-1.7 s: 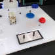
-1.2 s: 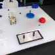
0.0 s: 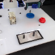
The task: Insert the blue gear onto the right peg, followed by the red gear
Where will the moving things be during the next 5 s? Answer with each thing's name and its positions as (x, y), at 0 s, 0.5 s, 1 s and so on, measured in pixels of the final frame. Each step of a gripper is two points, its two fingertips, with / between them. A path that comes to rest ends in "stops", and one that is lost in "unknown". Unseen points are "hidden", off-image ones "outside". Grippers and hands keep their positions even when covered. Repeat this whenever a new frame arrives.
blue gear: (30, 15) (30, 15) (30, 15) (30, 15) (31, 15) (32, 14) (33, 13) (34, 14) (35, 18) (35, 26) (35, 30)
gripper: (19, 12)/(33, 9) (19, 15)/(31, 13) (19, 19)/(30, 17) (20, 20)/(31, 18) (22, 20)/(30, 18) (23, 17)/(30, 16) (22, 17)/(31, 15) (21, 18)/(32, 16) (21, 22)/(32, 20) (20, 32)/(32, 29) (20, 40)/(32, 37)

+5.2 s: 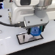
blue gear: (36, 31) (36, 30) (35, 32) (35, 30) (35, 35) (35, 35) (34, 35) stops
gripper: (20, 39)/(32, 36) (20, 38)/(32, 35) (20, 39)/(32, 36) (20, 37)/(32, 35) (21, 43)/(32, 40) (21, 43)/(33, 40) (22, 33)/(39, 29) (30, 26)/(45, 22) (35, 22)/(49, 20) (32, 24)/(45, 21) (32, 26)/(44, 23)

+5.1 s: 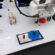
red gear: (42, 20) (44, 20) (45, 17) (40, 16) (35, 19) (36, 24) (35, 28) (35, 29) (35, 29) (35, 30) (34, 30)
gripper: (32, 26)/(44, 23) (36, 25)/(44, 23) (36, 21)/(42, 20) (28, 20)/(35, 19) (21, 24)/(29, 23) (22, 30)/(31, 29) (22, 34)/(30, 33) (22, 36)/(30, 34) (22, 36)/(30, 34) (22, 37)/(30, 36) (22, 35)/(30, 33)

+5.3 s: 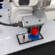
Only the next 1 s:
red gear: (34, 31) (35, 31) (35, 29)
gripper: (21, 38)/(29, 36) (21, 38)/(30, 36) (22, 36)/(30, 35)

